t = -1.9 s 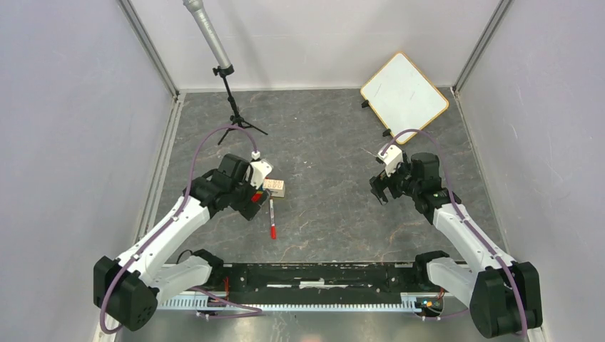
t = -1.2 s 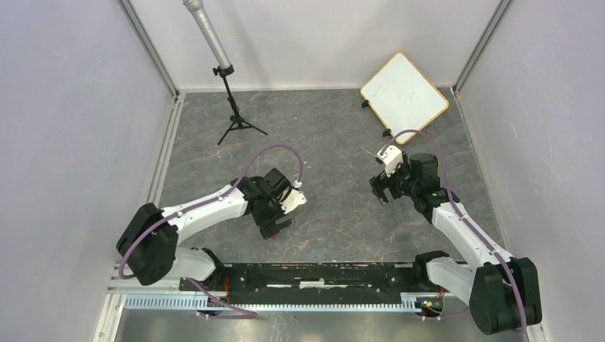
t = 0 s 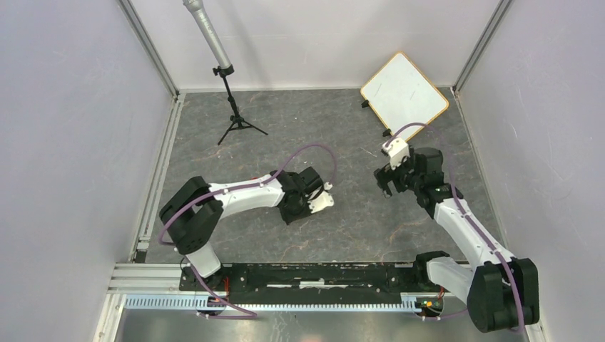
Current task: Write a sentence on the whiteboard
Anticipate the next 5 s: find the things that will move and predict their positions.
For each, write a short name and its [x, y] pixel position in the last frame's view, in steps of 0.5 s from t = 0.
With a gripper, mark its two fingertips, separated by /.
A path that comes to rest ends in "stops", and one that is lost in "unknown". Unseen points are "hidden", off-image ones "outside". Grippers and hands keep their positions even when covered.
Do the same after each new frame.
white marker pen: hidden [387, 195] [394, 202] [402, 210] stops
red marker cap: hidden [372, 200] hidden hidden hidden [390, 218] stops
robot's left gripper: [291, 220]/[291, 220] [364, 204]/[364, 204] [389, 222]/[389, 222] [385, 215]/[388, 224] [365, 194]/[373, 211] [313, 161]/[331, 180] [305, 150]/[327, 166] stops
robot's right gripper: [379, 182]/[400, 166] [423, 136]/[453, 132] [432, 132]/[462, 131] [427, 135]/[457, 132] [427, 132]/[456, 132] [393, 135]/[413, 137] [375, 128]/[392, 132] [372, 133]/[386, 137] [381, 133]/[394, 137] [385, 130]/[396, 134] [398, 130]/[407, 133]

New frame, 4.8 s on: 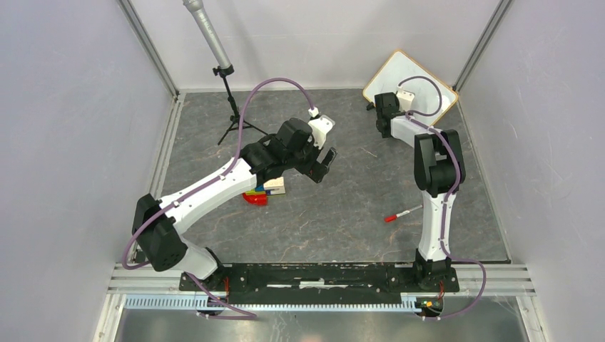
yellow-framed whiteboard: [409, 94] [411, 93] [397, 102] [359, 129] [339, 153] [329, 170] [322, 182] [316, 192] [315, 201] stops
robot's left gripper: [306, 153]/[327, 169] [306, 154]/[328, 170] [303, 158]/[324, 174] [290, 152]/[312, 168] [273, 150]/[296, 165] [269, 148]/[292, 162] [270, 143]/[293, 156] [271, 144]/[294, 157] [274, 146]/[296, 159] [277, 148]/[299, 161] [282, 147]/[300, 165]
robot's right gripper: [393, 130]/[404, 133] [406, 131]/[408, 132] [404, 142]/[404, 142] [384, 161]/[384, 161] [370, 184]/[370, 184] [362, 195]/[362, 195] [358, 204]/[358, 204] [353, 214]/[353, 214] [349, 237]/[358, 227] [350, 196]/[362, 172] [401, 211]/[400, 188]

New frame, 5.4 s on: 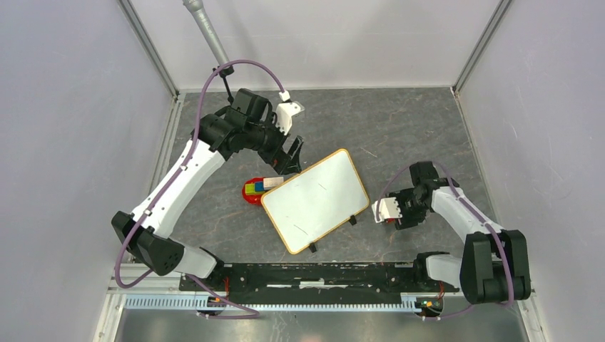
white marker pen: [405, 213] [404, 210] [389, 190] [367, 183] [369, 190] hidden [338, 186] [337, 176] [336, 166] stops
red marker cap: [390, 218] [389, 214] [375, 190] [354, 172] hidden hidden hidden hidden [320, 168] stops
robot's left gripper: [284, 152]/[301, 170] [285, 153]/[301, 170] [280, 140]/[296, 157] [322, 170]/[315, 200] [338, 188]/[325, 207] [332, 196]/[326, 203] [321, 194]/[321, 195] [314, 172]/[314, 173] [320, 172]/[320, 173] [320, 173]/[320, 174] [320, 178]/[320, 178]
robot's right gripper: [408, 221]/[402, 203] [406, 209]/[406, 208] [391, 185]/[391, 185] [361, 188]/[361, 187] [348, 209]/[348, 209] [344, 212]/[344, 212] [344, 184]/[345, 167] [341, 165]/[342, 155] [338, 166]/[337, 159] [334, 173]/[333, 168] [334, 170]/[333, 168]

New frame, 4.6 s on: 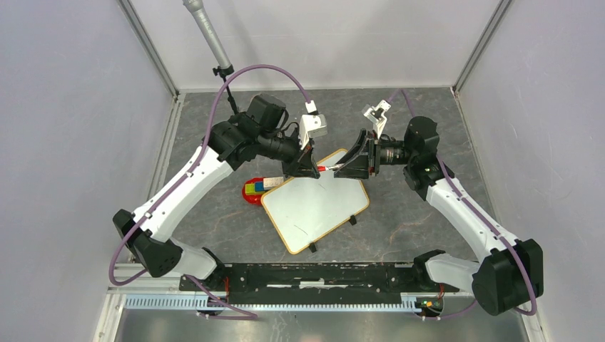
white marker pen: [335, 167] [336, 171] [348, 156] [352, 154] [351, 165] [351, 174] [350, 175] [351, 168] [354, 159] [355, 162] [354, 167]
red marker cap: [320, 169] [320, 172] [294, 168] [231, 169] hidden [220, 193] [220, 194] [220, 195] [220, 195] hidden hidden
robot's left gripper: [320, 174]/[320, 175] [320, 178]/[320, 179] [301, 174]/[302, 174] [226, 167]/[226, 167] [214, 189]/[215, 189] [216, 194]/[221, 196] [218, 191]/[229, 196] [270, 156]/[279, 166] [307, 163]/[313, 169] [324, 170]/[324, 170] [323, 165]/[329, 171]
robot's right gripper: [334, 173]/[333, 167] [334, 170]/[334, 169] [345, 157]/[345, 157] [352, 154]/[352, 153] [350, 162]/[350, 161] [348, 172]/[348, 171] [347, 175]/[347, 173] [348, 167]/[348, 165] [353, 157]/[353, 155] [353, 160]/[354, 158] [354, 165]/[354, 164]

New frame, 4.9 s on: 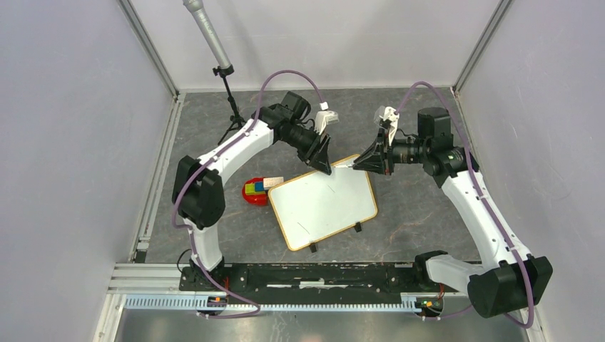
white marker pen: [355, 165] [341, 180] [325, 192] [314, 202] [306, 202] [299, 195] [297, 195] [298, 198] [300, 205] [300, 204] [296, 195]
robot's left gripper: [325, 167]/[330, 172] [269, 151]/[282, 160] [265, 177]/[275, 183] [266, 183]/[275, 189] [271, 185]/[278, 189] [278, 190]/[280, 190] stops
robot's right gripper: [354, 164]/[354, 162] [340, 181]/[340, 179] [316, 192]/[316, 190] [309, 204]/[309, 202] [300, 200]/[300, 198] [294, 194]/[294, 193] [290, 195]/[290, 193] [289, 194]/[290, 192] [296, 207]/[296, 205] [293, 206]/[293, 204] [288, 194]/[288, 192]

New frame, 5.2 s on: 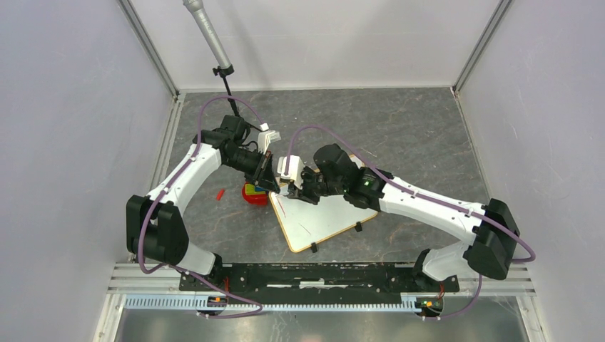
white marker pen: [296, 195] [297, 195] [300, 194] [303, 197] [303, 203] [302, 204] [305, 205] [304, 207] [305, 205] [307, 201] [313, 205]
robot's right gripper: [288, 194]/[289, 192] [289, 194]/[289, 192] [299, 190]/[299, 189] [299, 199]/[299, 198] [297, 204]/[298, 202] [296, 204]/[296, 202] [303, 204]/[303, 202] [298, 210]/[298, 208] [302, 202]/[302, 200] [302, 201]/[303, 199] [307, 206]/[307, 204]

